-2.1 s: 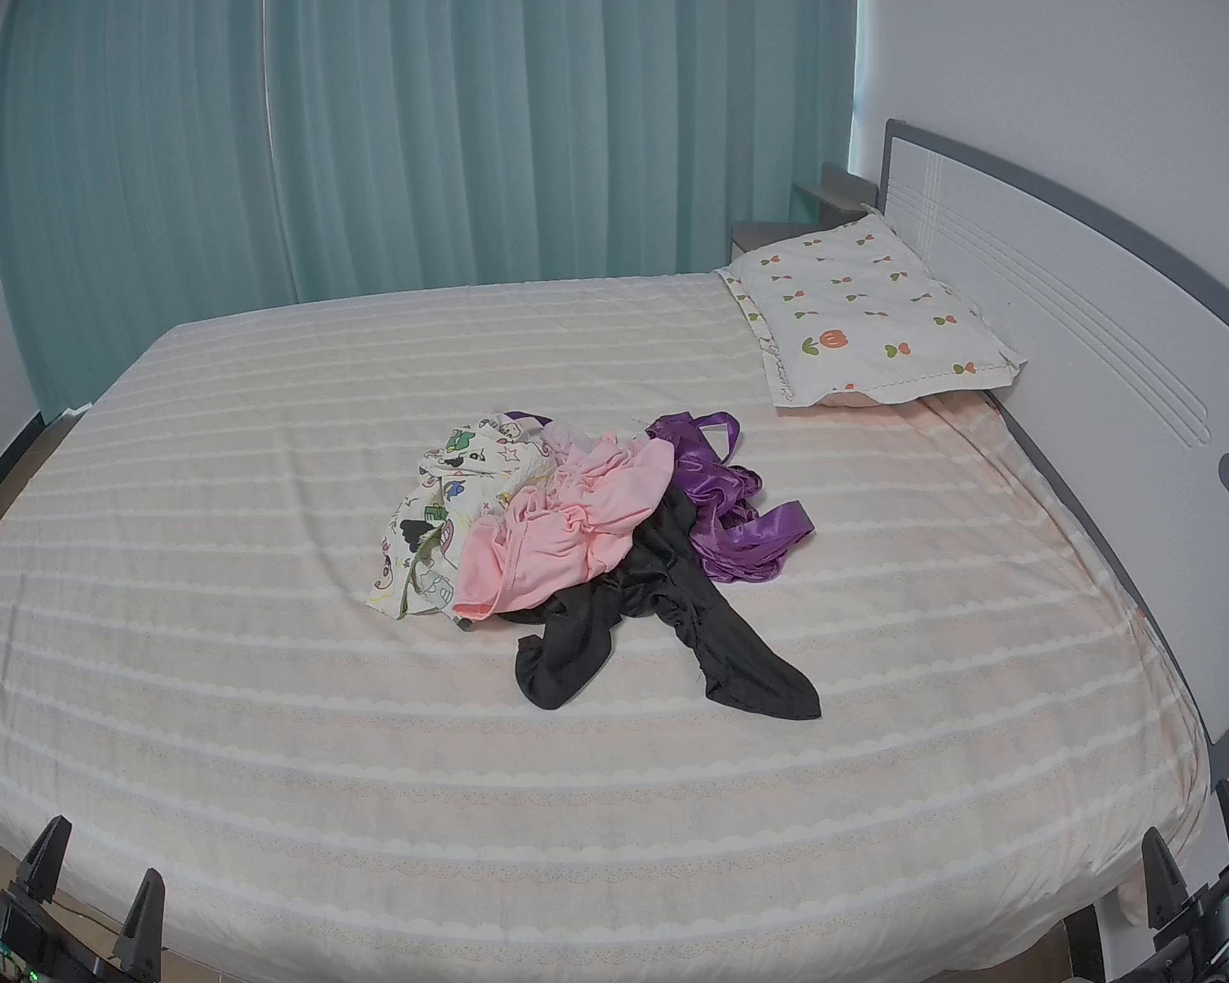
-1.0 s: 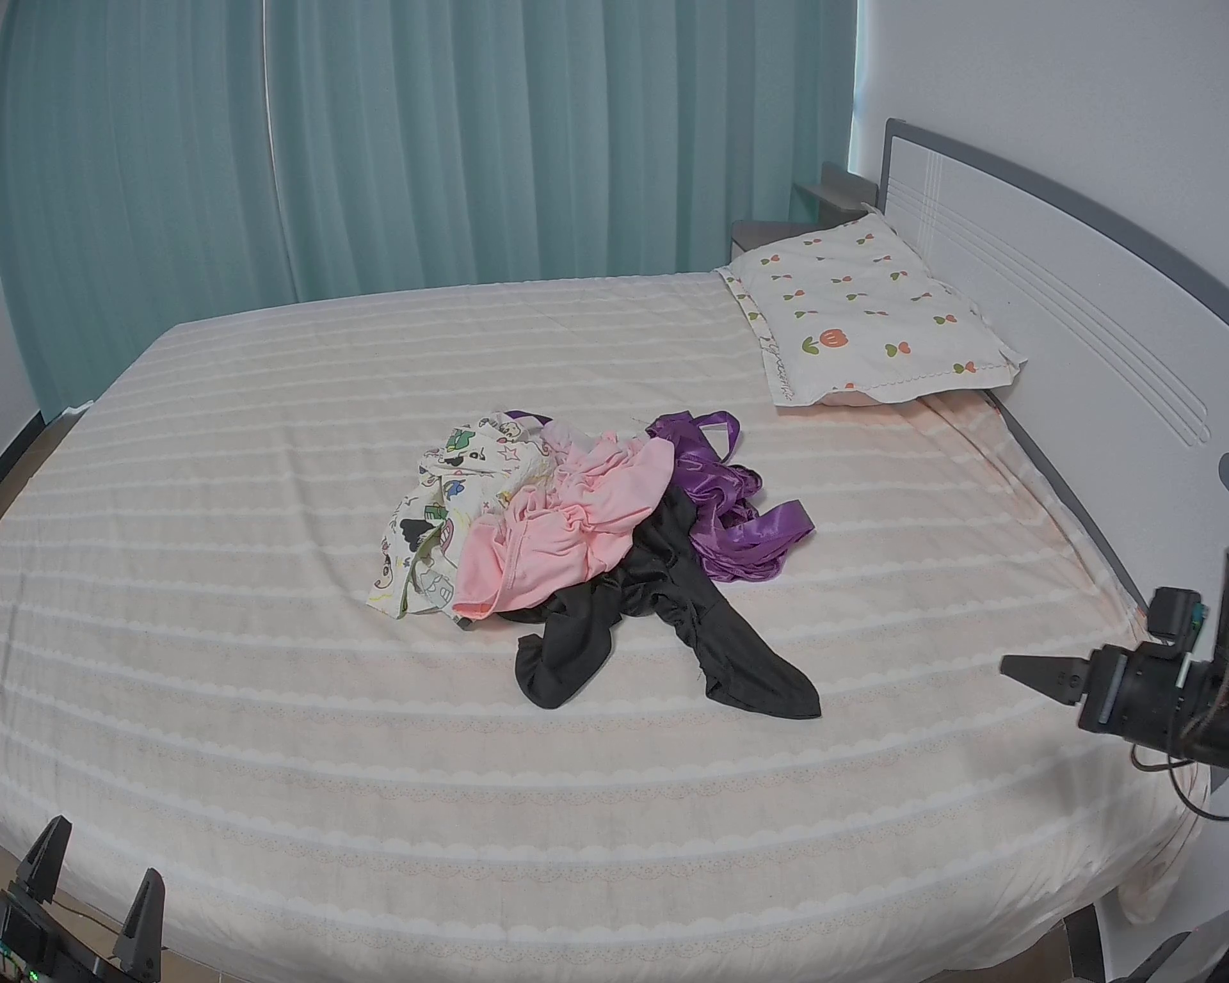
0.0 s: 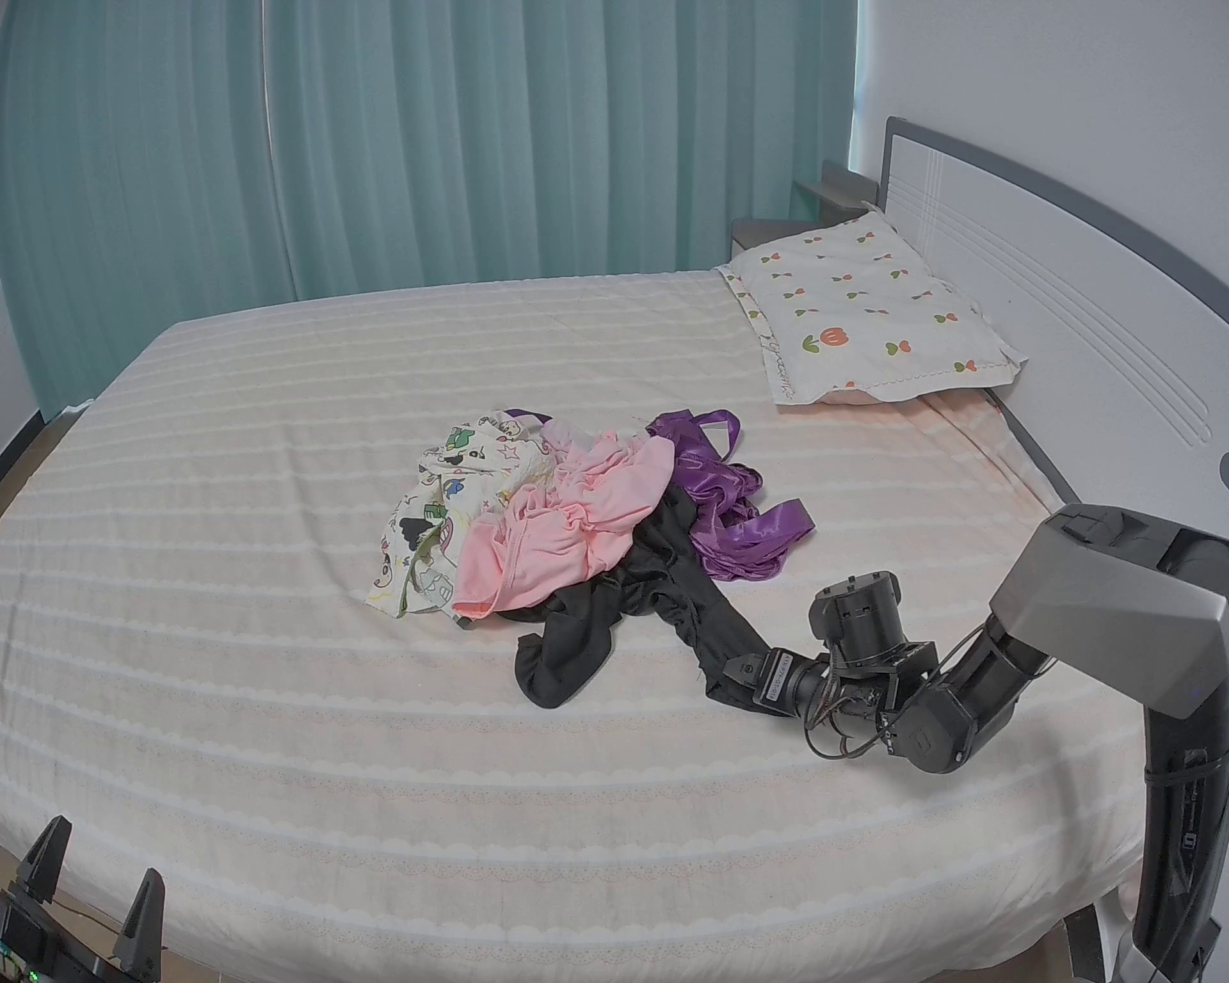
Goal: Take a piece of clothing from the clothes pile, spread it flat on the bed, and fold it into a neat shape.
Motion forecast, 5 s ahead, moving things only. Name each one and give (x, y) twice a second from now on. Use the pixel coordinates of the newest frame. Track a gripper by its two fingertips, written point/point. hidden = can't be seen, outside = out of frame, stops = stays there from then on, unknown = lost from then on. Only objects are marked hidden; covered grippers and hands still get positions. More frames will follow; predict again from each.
black T-shirt: (657, 605) (657, 605) (672, 616) (688, 628) (691, 636) (693, 639) (693, 639) (693, 639) (693, 639) (693, 632) (680, 599)
robot's left gripper: (66, 821)/(154, 872) (66, 821)/(154, 872) (66, 820)/(154, 872) (64, 816)/(159, 877) (39, 742)/(123, 807) (212, 741)/(302, 793) (363, 712)/(461, 716) (464, 678)/(556, 669) (493, 674)/(580, 663) (537, 652)/(543, 650) (520, 508)/(528, 504)
robot's right gripper: (734, 662)/(809, 692) (741, 678)/(752, 681) (781, 687)/(787, 690) (848, 726)/(852, 731) (850, 750)/(855, 755) (857, 753)/(861, 757) (861, 754)/(865, 758) (860, 757)/(864, 761) (858, 757)/(862, 762) (855, 744)/(859, 749) (870, 543)/(874, 548)

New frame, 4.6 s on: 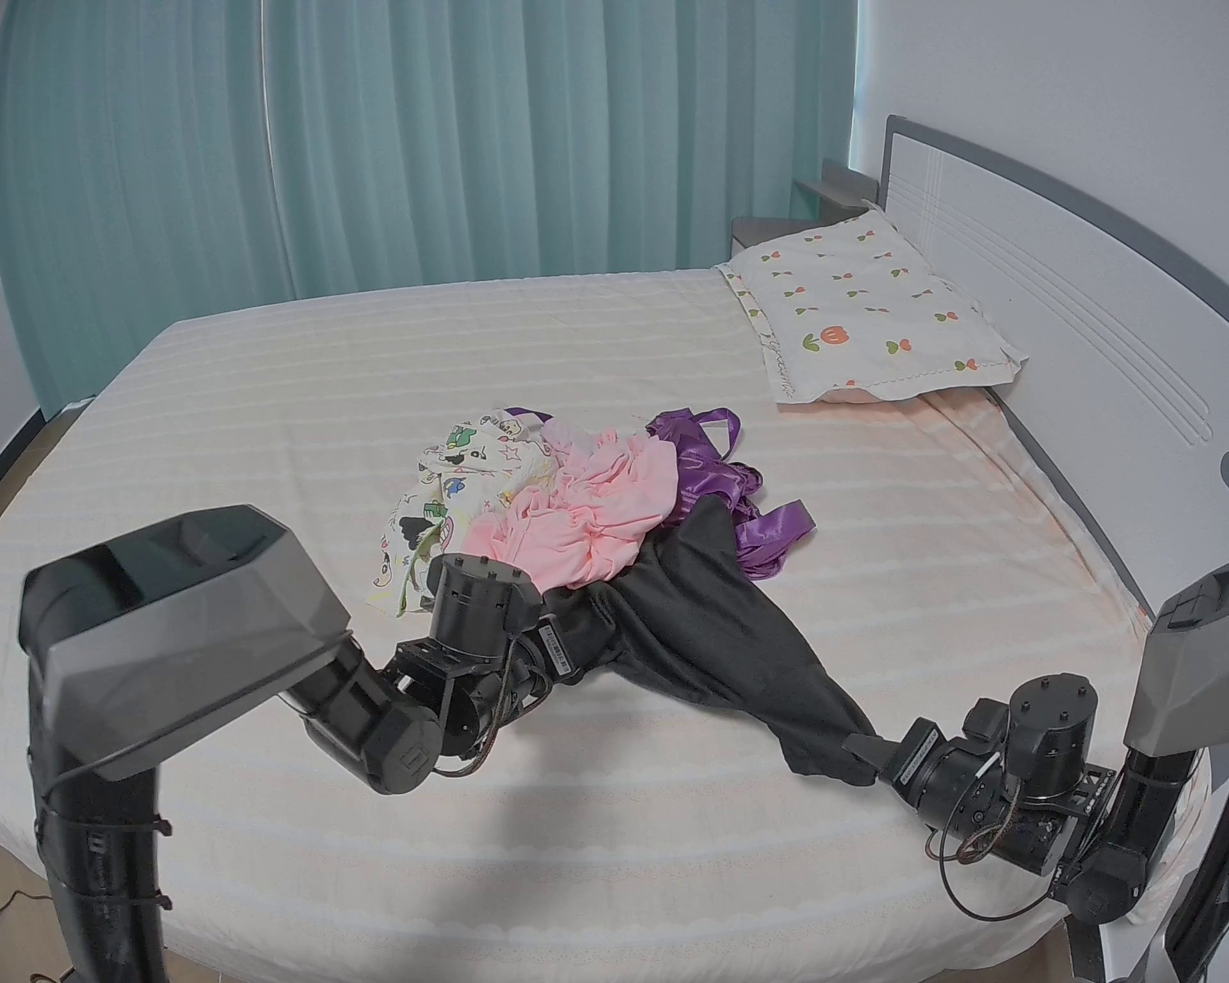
black T-shirt: (693, 630) (677, 591) (657, 591) (644, 677) (643, 685) (643, 680) (651, 681) (669, 688) (674, 697) (670, 707) (661, 713)
robot's left gripper: (538, 643)/(544, 641) (492, 455)/(499, 450) (356, 446)/(362, 440) (409, 616)/(415, 611) (419, 626)/(425, 620) (421, 619)/(426, 614) (414, 618)/(419, 612) (413, 620)/(419, 615) (401, 638)/(407, 633) (396, 632)/(402, 627) (363, 656)/(369, 651)
robot's right gripper: (853, 739)/(856, 743) (889, 451)/(893, 456) (939, 369)/(941, 376) (910, 510)/(912, 516) (904, 531)/(907, 537) (892, 542)/(895, 548) (892, 547)/(894, 552) (890, 548)/(892, 554) (881, 553)/(884, 559) (874, 559)/(877, 565) (862, 570)/(866, 576)

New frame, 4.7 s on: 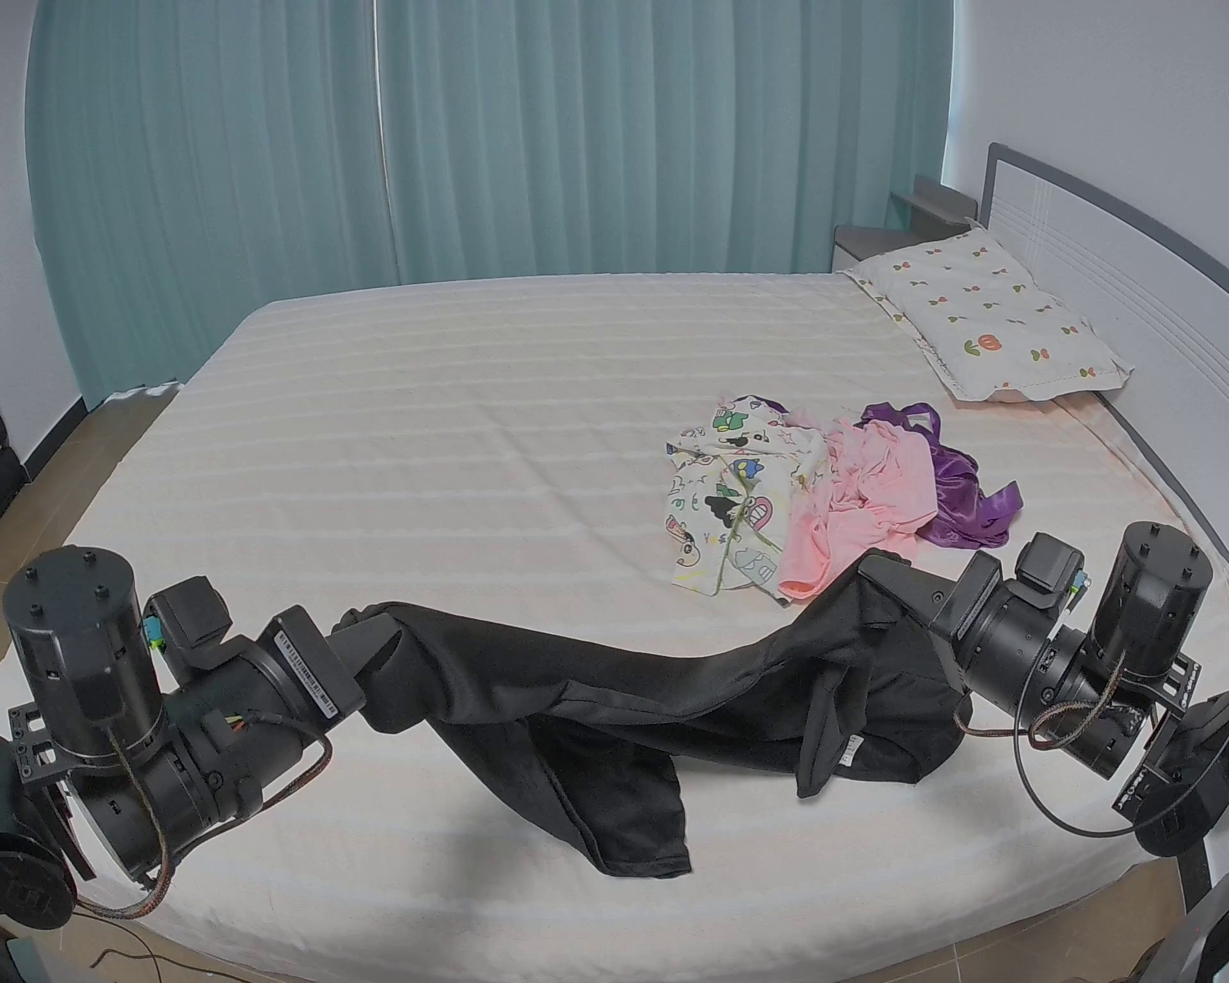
black T-shirt: (668, 710) (656, 715) (645, 719) (631, 705) (645, 621) (674, 549) (661, 586) (647, 624) (653, 703) stops
robot's left gripper: (386, 631)/(392, 626) (354, 657)/(359, 652) (356, 662)/(361, 657) (361, 660)/(366, 656) (337, 595)/(342, 589) (278, 384)/(282, 374) (377, 386)/(382, 378) (433, 475)/(437, 470) (423, 553)/(479, 490) (396, 599)/(451, 536) (385, 696)/(434, 621)
robot's right gripper: (872, 561)/(875, 566) (860, 572)/(864, 578) (861, 575)/(864, 581) (861, 592)/(864, 597) (931, 495)/(932, 502) (1064, 60)/(1063, 72) (905, 211)/(908, 218) (855, 341)/(859, 347) (809, 400)/(855, 444) (833, 482)/(888, 530) (792, 614)/(868, 639)

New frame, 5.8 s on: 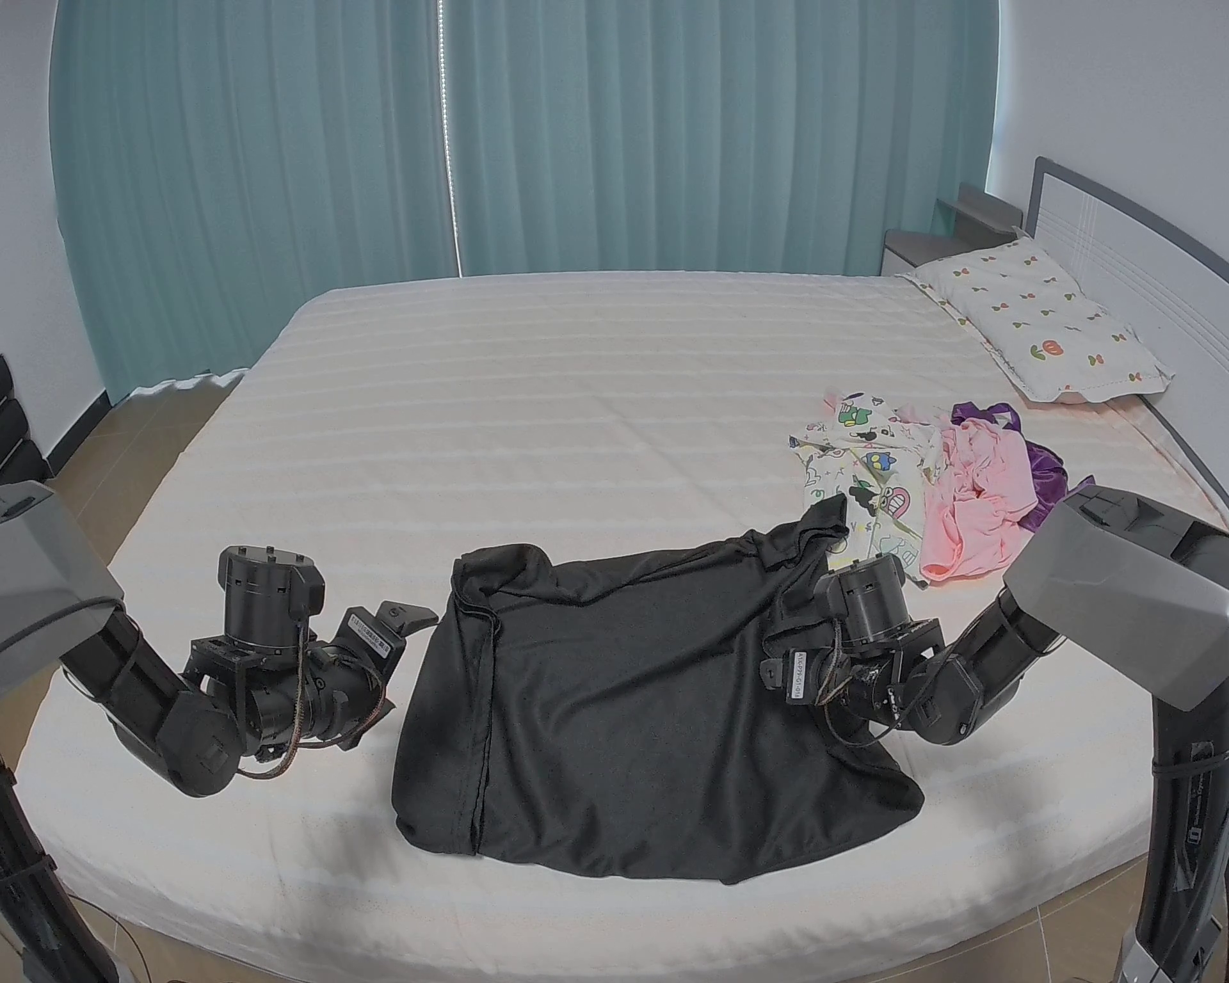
robot's left gripper: (392, 702)/(435, 620) (392, 703)/(436, 621) (392, 704)/(436, 622) (398, 718)/(442, 638) (403, 752)/(449, 675) (404, 760)/(450, 684) (405, 771)/(453, 696) (405, 817)/(459, 747) (418, 788)/(486, 730) (446, 726)/(539, 693) (420, 766)/(518, 767)
robot's right gripper: (769, 661)/(854, 662) (826, 660)/(831, 660) (868, 645)/(872, 646) (916, 638)/(919, 640) (877, 620)/(928, 659) (913, 645)/(915, 647) (950, 647)/(953, 650) (940, 653)/(975, 709) stops

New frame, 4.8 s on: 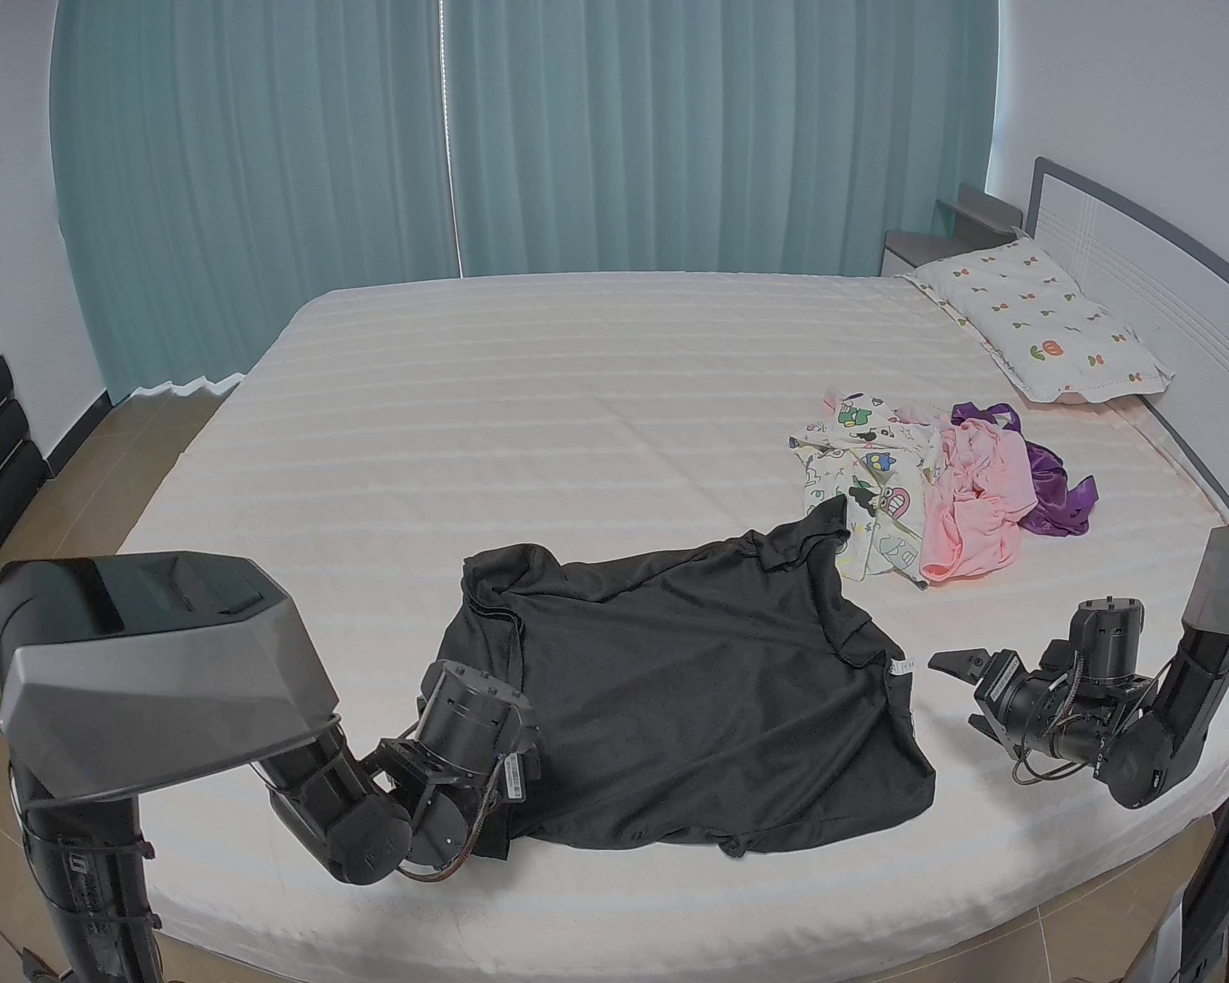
black T-shirt: (674, 695) (668, 697) (653, 700) (646, 701) (645, 701) (645, 701) (645, 701) (647, 699) (647, 697) (644, 668) (641, 651)
robot's left gripper: (424, 746)/(524, 743) (381, 761)/(478, 761) (280, 765)/(368, 753) (225, 752)/(296, 722) (302, 804)/(366, 757) (314, 831)/(379, 784) (341, 823)/(371, 797) (347, 776)/(350, 773) (337, 755)/(340, 752) (319, 726)/(321, 721) (312, 701)/(314, 697)
robot's right gripper: (935, 657)/(973, 714) (934, 660)/(972, 716) (930, 665)/(969, 720) (928, 667)/(967, 723) (924, 677)/(964, 732) (895, 723)/(945, 769) (882, 743)/(935, 785) (862, 755)/(918, 793) (895, 722)/(898, 724) (881, 597)/(884, 601) (847, 558)/(850, 561)

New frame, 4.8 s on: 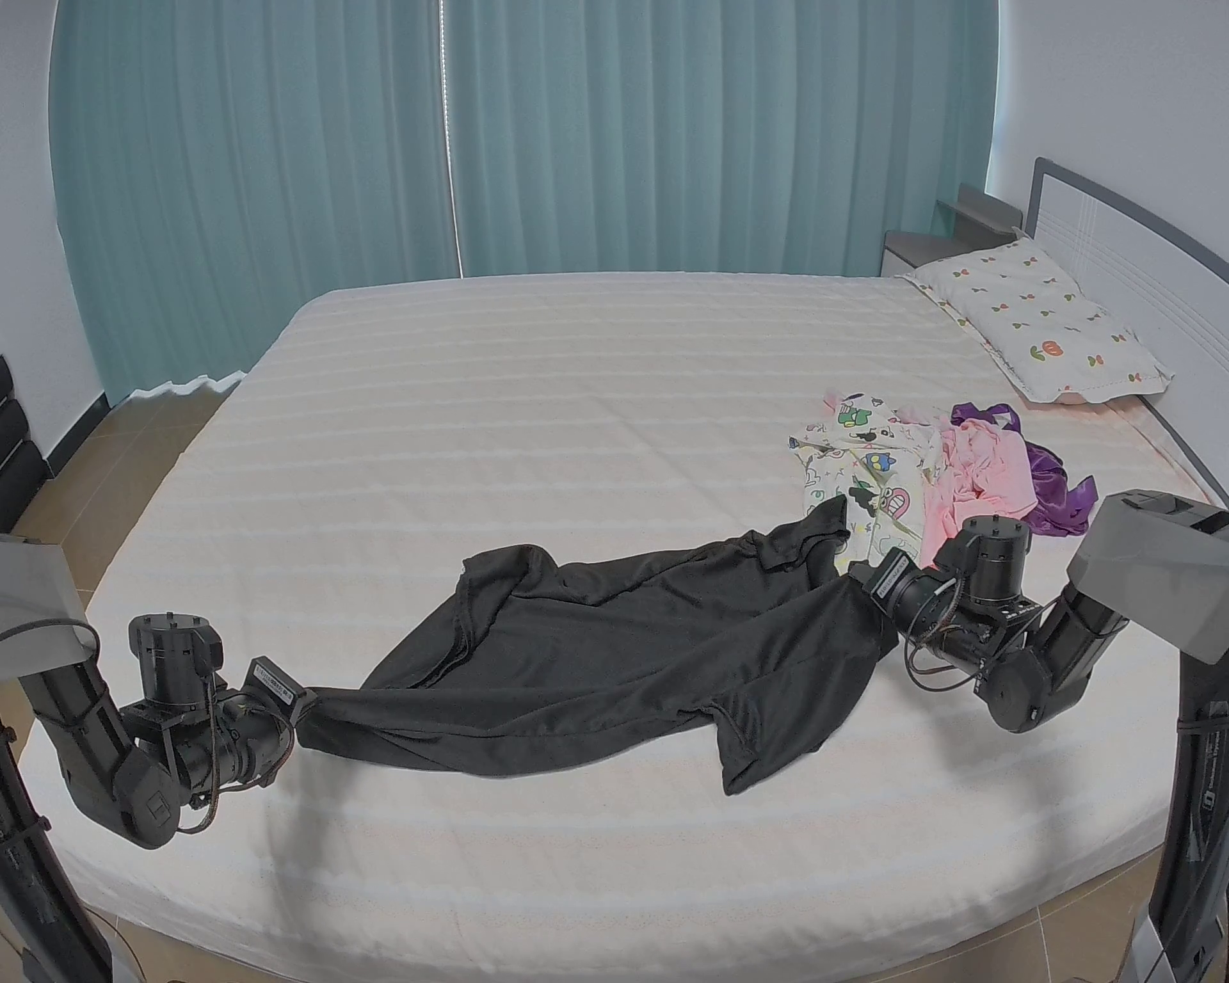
black T-shirt: (641, 651) (641, 652) (641, 652) (643, 657) (650, 676) (657, 695) (664, 718) (668, 749) stops
robot's left gripper: (313, 701)/(315, 697) (313, 706)/(315, 702) (316, 712)/(318, 708) (318, 715)/(320, 711) (319, 718)/(321, 714) (323, 758)/(325, 754) (337, 871)/(340, 868) (348, 928)/(352, 926) (318, 920)/(390, 877) (351, 698)/(412, 622) (414, 623)/(471, 554)
robot's right gripper: (858, 567)/(861, 570) (818, 558)/(859, 599) (848, 601)/(895, 650) (801, 700)/(859, 734) (810, 718)/(820, 723) (886, 760)/(889, 762) (944, 823)/(948, 824) (964, 864)/(968, 865) (942, 819)/(1004, 841) (955, 731)/(1008, 773) (935, 736)/(989, 779)

